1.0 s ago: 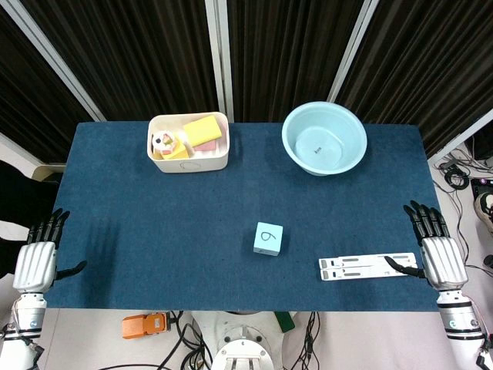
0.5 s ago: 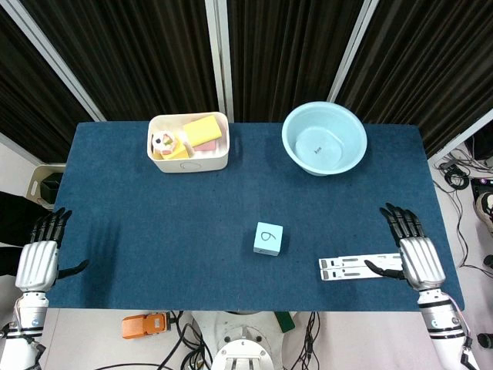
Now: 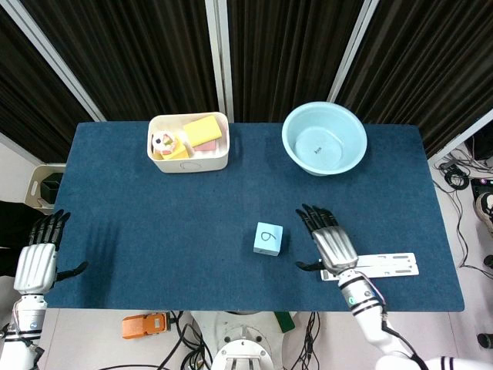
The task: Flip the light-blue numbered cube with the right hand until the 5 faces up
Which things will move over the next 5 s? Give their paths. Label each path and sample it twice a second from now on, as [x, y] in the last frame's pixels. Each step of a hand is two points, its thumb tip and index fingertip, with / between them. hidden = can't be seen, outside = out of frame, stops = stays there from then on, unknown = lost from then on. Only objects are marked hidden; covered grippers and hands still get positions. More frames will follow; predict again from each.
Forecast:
light-blue numbered cube: [268, 239] [268, 239] [268, 238] [258, 233] [266, 219] [272, 217] [282, 221] [288, 223] [289, 223] [289, 223] [283, 220]
right robot hand: [295, 263]/[296, 210] [262, 257]/[261, 207] [257, 252]/[257, 217] [247, 244]/[249, 215] [257, 228]/[257, 201] [266, 227]/[265, 200] [277, 234]/[276, 193] [293, 240]/[289, 192] [300, 240]/[301, 192] [283, 238]/[284, 201] [274, 230]/[280, 200]

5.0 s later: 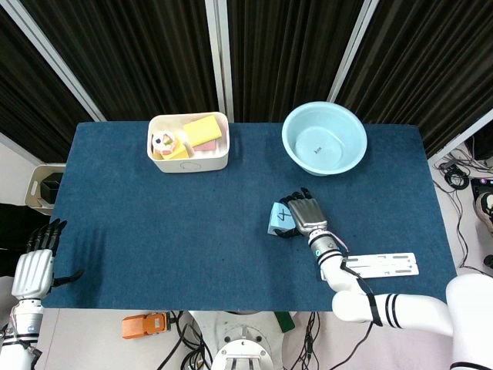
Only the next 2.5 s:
light-blue numbered cube: [283, 220] [280, 210] [282, 214] [290, 217] [298, 219] [297, 219]
left robot hand: [83, 271]/[66, 220] [87, 269]/[71, 220] [88, 269]/[73, 218] [89, 268]/[73, 218] stops
right robot hand: [274, 230]/[280, 200] [274, 220]/[280, 190] [279, 224]/[285, 194] [285, 229]/[291, 194] [303, 235]/[309, 190] [319, 237]/[326, 189]

